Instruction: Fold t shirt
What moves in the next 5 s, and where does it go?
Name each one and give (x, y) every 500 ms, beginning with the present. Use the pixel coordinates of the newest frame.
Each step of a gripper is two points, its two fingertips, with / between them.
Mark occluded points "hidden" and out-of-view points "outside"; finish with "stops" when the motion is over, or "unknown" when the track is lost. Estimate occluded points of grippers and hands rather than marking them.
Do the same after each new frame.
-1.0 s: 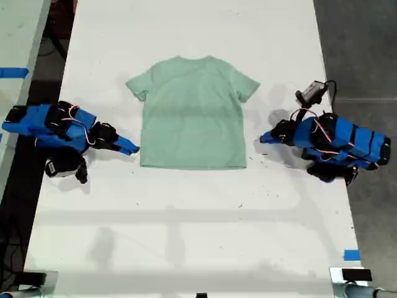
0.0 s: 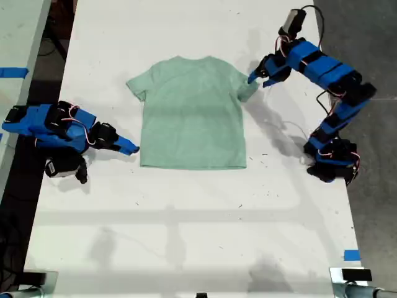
robot's right gripper: (263, 79)/(272, 83) (261, 82)/(263, 83) (215, 78)/(217, 79) (209, 78)/(217, 78) (259, 104)/(261, 104) (266, 136)/(267, 137) (266, 136)/(268, 138) (265, 144)/(268, 145) (264, 154)/(267, 155) stops

